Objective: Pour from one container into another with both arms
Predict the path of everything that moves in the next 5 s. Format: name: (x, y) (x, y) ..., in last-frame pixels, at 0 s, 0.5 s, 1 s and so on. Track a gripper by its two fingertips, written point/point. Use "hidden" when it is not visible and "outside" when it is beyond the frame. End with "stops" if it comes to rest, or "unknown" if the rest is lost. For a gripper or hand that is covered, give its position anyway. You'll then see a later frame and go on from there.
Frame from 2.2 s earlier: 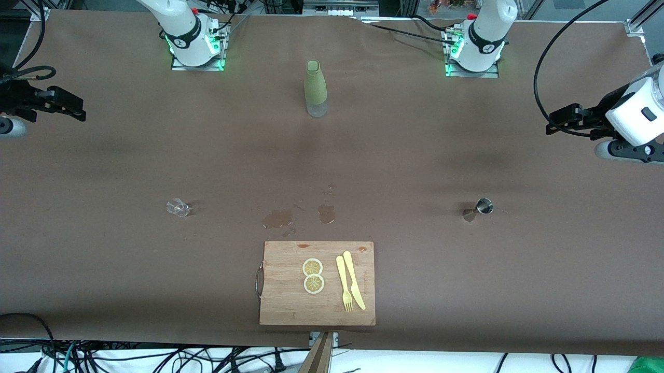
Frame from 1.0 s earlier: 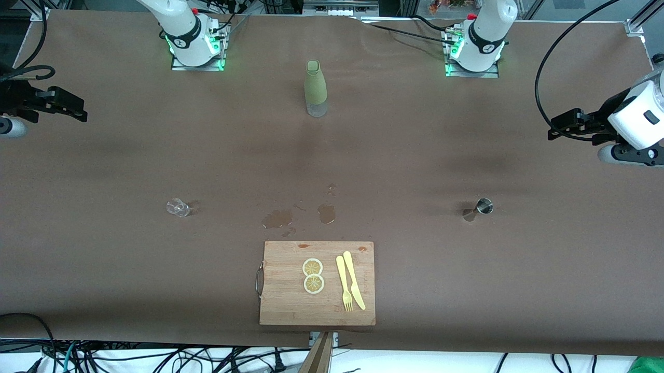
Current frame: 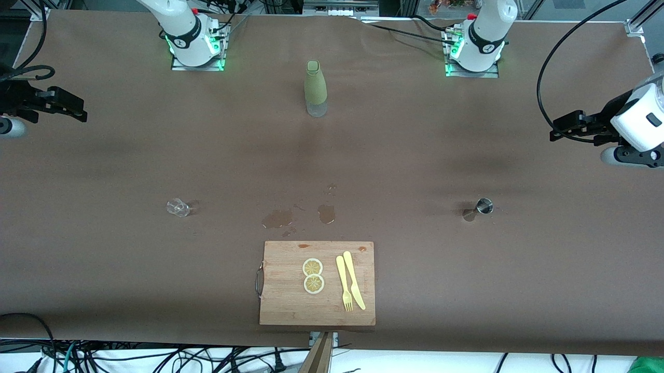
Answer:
robot's left gripper: (552, 136)/(593, 140) (552, 137)/(592, 141) (552, 139)/(592, 143) (553, 140)/(593, 145) (563, 142)/(601, 151) (582, 151)/(611, 173) (584, 167)/(599, 195) (558, 179)/(561, 210) (519, 186)/(518, 214) (495, 189)/(494, 216) (482, 192)/(481, 217)
robot's right gripper: (38, 118)/(83, 117) (38, 118)/(83, 117) (37, 118)/(82, 117) (36, 118)/(81, 118) (35, 118)/(80, 118) (34, 118)/(79, 118) (28, 119)/(73, 120) (35, 127)/(79, 128) (50, 147)/(93, 146) (71, 160)/(110, 159) (75, 174)/(112, 164)

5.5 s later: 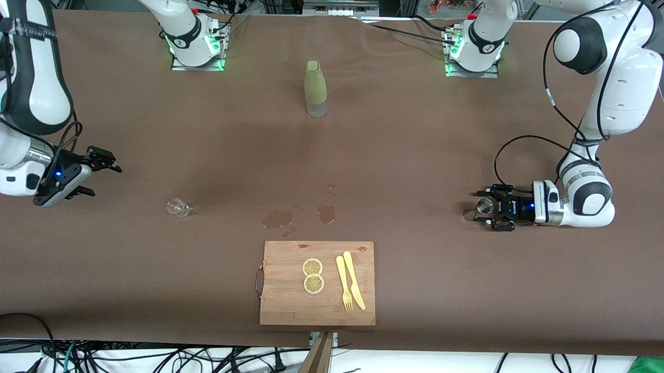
metal jigger: (478, 210) (478, 210) (478, 210) (478, 208) (478, 207) (478, 206) (478, 207) (481, 208) (443, 206) (395, 204) (348, 201)
robot's left gripper: (477, 195)/(477, 219) (474, 196)/(474, 219) (472, 199)/(473, 217) (471, 202)/(471, 214) (471, 206)/(471, 212) (471, 206)/(471, 212) (472, 207)/(472, 213) (474, 209)/(474, 215) (457, 208)/(457, 215) (408, 207)/(407, 214) (347, 199)/(346, 206)
robot's right gripper: (94, 193)/(119, 171) (133, 207)/(146, 180) (150, 214)/(160, 188) (155, 220)/(163, 193) (163, 218)/(169, 192) (171, 216)/(175, 190) (179, 219)/(183, 193) (187, 219)/(190, 192) (193, 217)/(196, 196) (198, 212)/(199, 203) (204, 218)/(205, 211)

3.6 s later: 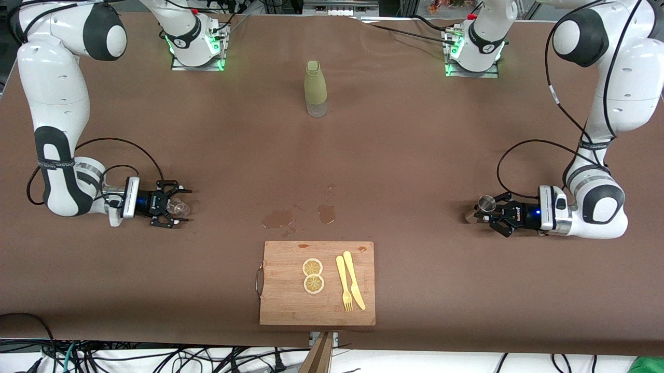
small clear glass: (178, 208) (181, 210) (184, 211) (188, 214) (200, 225) (218, 230) (235, 230) (243, 226) (244, 219) (245, 216) (246, 214)
metal jigger: (481, 208) (434, 206) (387, 203) (341, 201) (309, 204) (287, 206) (274, 207) (268, 207) (265, 209) (269, 215) (275, 222)
robot's left gripper: (474, 209)/(474, 215) (450, 208)/(449, 215) (395, 206)/(394, 213) (339, 199)/(338, 206) (308, 202)/(309, 209) (289, 201)/(290, 207) (278, 202)/(280, 209) (273, 202)/(275, 208) (270, 203)/(272, 210) (274, 208)/(276, 215) (280, 215)/(282, 221)
robot's right gripper: (188, 219)/(191, 192) (193, 217)/(196, 197) (199, 212)/(200, 203) (206, 220)/(207, 213) (219, 231)/(219, 223) (239, 232)/(238, 225) (250, 232)/(250, 224) (255, 227)/(254, 219) (254, 219)/(253, 212) (252, 214)/(250, 207) (256, 212)/(254, 205)

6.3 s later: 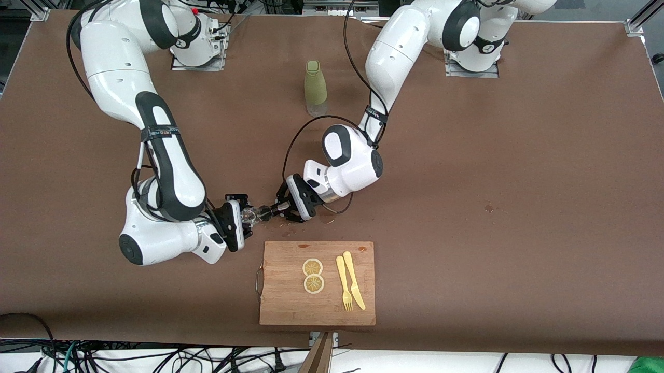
small clear glass: (250, 214) (252, 214) (254, 213) (254, 212) (254, 212) (249, 211) (242, 211) (220, 218) (199, 225) (173, 219) (162, 217)
metal jigger: (266, 213) (266, 213) (266, 213) (266, 213) (266, 213) (265, 214) (265, 214) (275, 225) (306, 229) (352, 215) (405, 200)
robot's left gripper: (271, 208)/(273, 214) (271, 209)/(274, 215) (271, 208)/(273, 214) (271, 208)/(273, 214) (271, 209)/(273, 215) (271, 209)/(273, 215) (270, 209)/(273, 216) (279, 219)/(281, 225) (309, 224)/(309, 231) (350, 210)/(348, 217) (406, 195)/(403, 201)
robot's right gripper: (257, 215)/(256, 207) (257, 215)/(256, 207) (254, 212)/(253, 204) (251, 210)/(251, 202) (252, 209)/(251, 201) (253, 208)/(252, 201) (248, 212)/(246, 204) (231, 218)/(229, 211) (213, 228)/(211, 220) (187, 223)/(187, 216) (178, 223)/(179, 215)

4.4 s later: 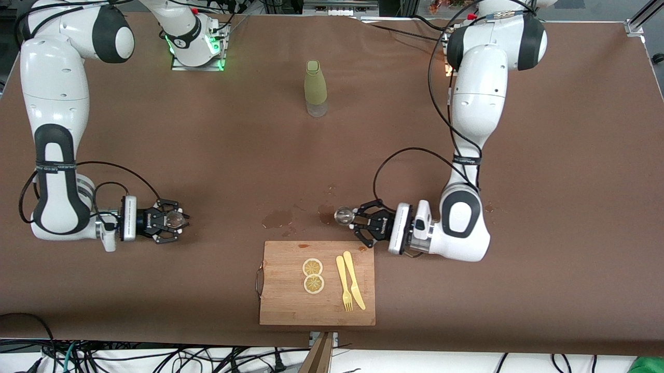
small clear glass: (175, 220) (161, 217) (164, 216) (169, 215) stops
metal jigger: (343, 218) (397, 201) (443, 196) (461, 197) (483, 192) (506, 187) (514, 183) stops
robot's left gripper: (343, 213)/(341, 220) (395, 196)/(392, 203) (439, 193)/(437, 199) (456, 195)/(454, 201) (476, 192)/(474, 198) (502, 186)/(501, 191) (507, 182)/(505, 188) (507, 179)/(505, 185) (505, 180)/(503, 186) (505, 180)/(504, 187) (512, 176)/(506, 198)
robot's right gripper: (192, 224)/(191, 217) (177, 223)/(178, 216) (181, 223)/(182, 215) (185, 224)/(187, 210) (177, 229)/(181, 205) (147, 231)/(153, 204) (110, 239)/(117, 209) (104, 244)/(113, 215) (86, 225)/(106, 206) (63, 183)/(94, 175) (32, 131)/(72, 132)

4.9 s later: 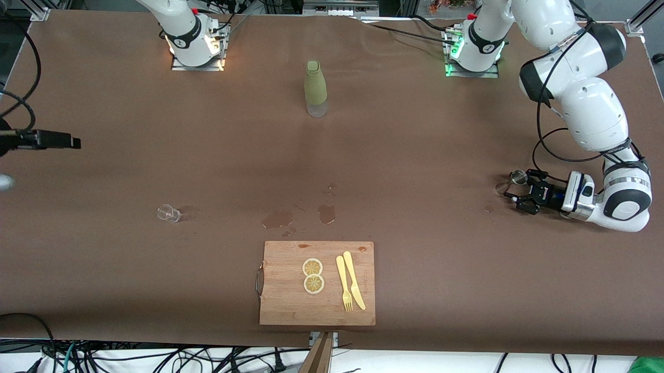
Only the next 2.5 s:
robot's left gripper: (509, 175)/(504, 193) (531, 188)/(527, 212) (583, 185)/(580, 215) (609, 142)/(614, 180) (600, 114)/(627, 146) (571, 115)/(613, 129)
robot's right gripper: (40, 144)/(78, 143) (30, 123)/(72, 124) (3, 118)/(47, 119) (7, 108)/(56, 108) (8, 109)/(56, 109) (10, 114)/(57, 115)

